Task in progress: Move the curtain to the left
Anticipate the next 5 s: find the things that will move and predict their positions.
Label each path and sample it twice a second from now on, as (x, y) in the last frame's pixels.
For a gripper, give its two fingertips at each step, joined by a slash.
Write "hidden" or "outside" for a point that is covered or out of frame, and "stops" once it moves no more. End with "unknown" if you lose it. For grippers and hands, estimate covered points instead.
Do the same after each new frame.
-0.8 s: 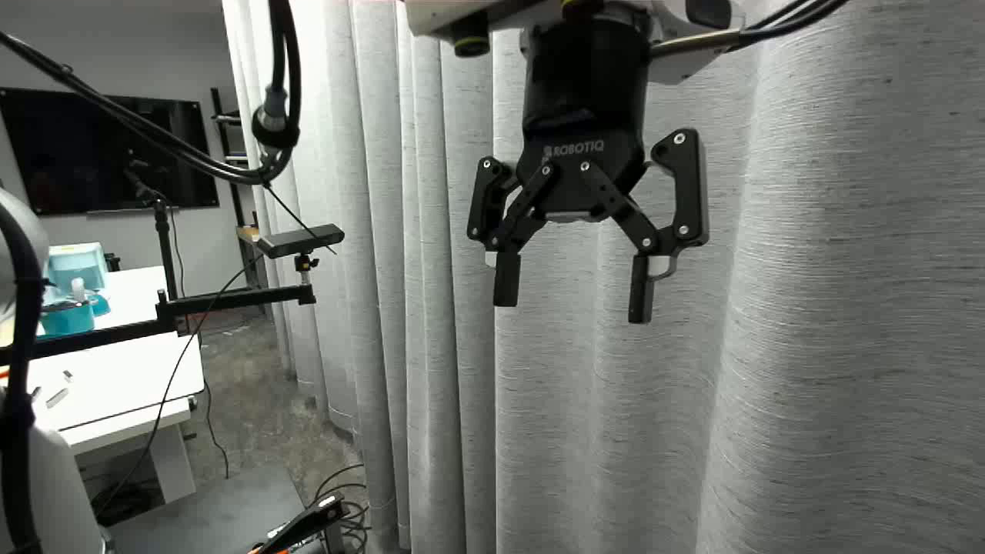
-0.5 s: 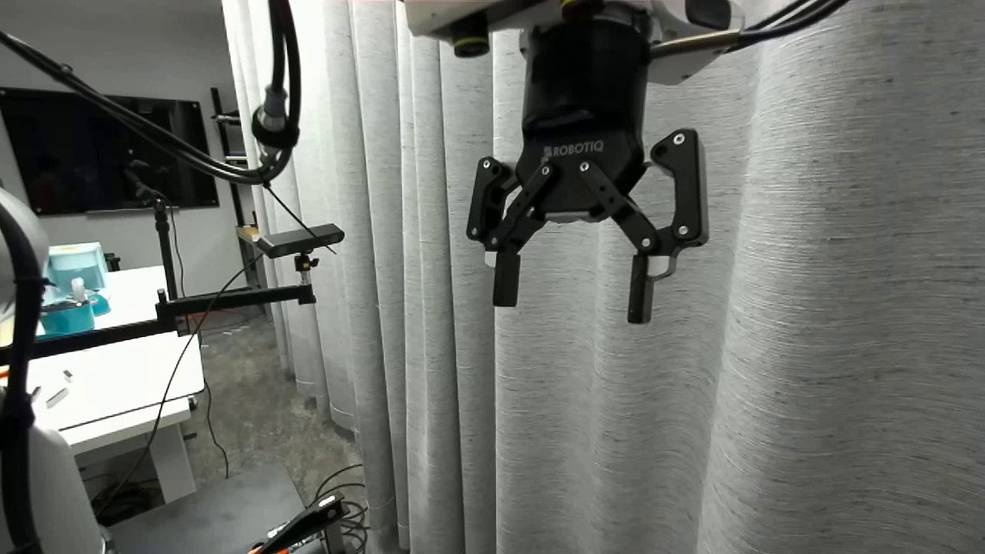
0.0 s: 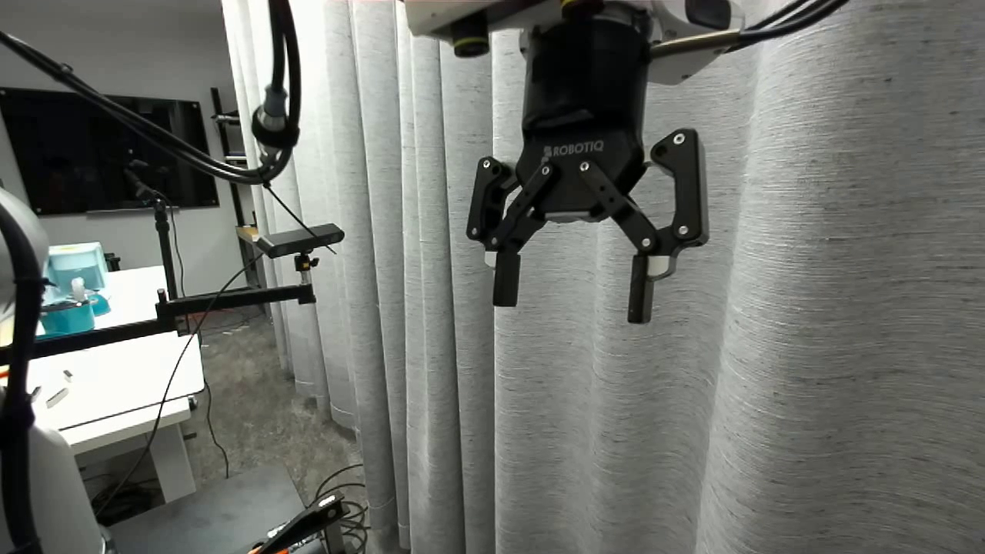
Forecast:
black Robotiq gripper: (505, 303)/(639, 320) (505, 303)/(639, 320) (536, 299)/(668, 309) (575, 293)/(706, 295) (713, 249)/(848, 238) (812, 201)/(936, 183) (861, 181)/(983, 157) (840, 191)/(967, 166) (804, 175)/(923, 156) (799, 145)/(916, 125) (879, 112)/(963, 79)

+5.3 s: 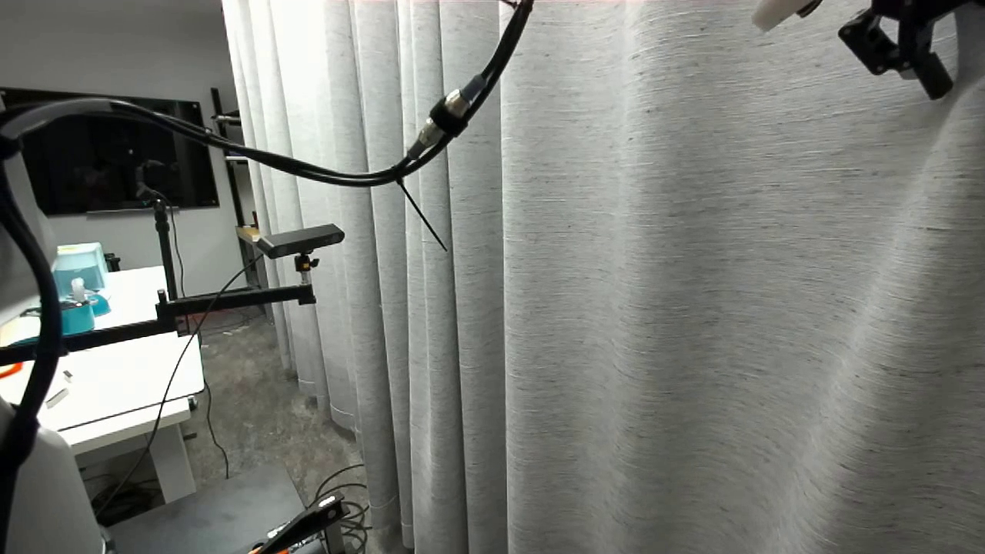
light grey curtain: (636, 268) (637, 268) (636, 268) (592, 264) (537, 260) (503, 262) (459, 261) (416, 259) (398, 259) (394, 260) (388, 262)
black Robotiq gripper: (940, 95)/(983, 57) (983, 76)/(983, 47) (983, 105)/(983, 99) (789, 125)/(796, 120) (709, 123)/(716, 117) (622, 116)/(628, 111) (538, 121)/(544, 115) (491, 118)/(496, 112) (470, 113)/(474, 108) (450, 115)/(453, 111) (440, 116)/(443, 111)

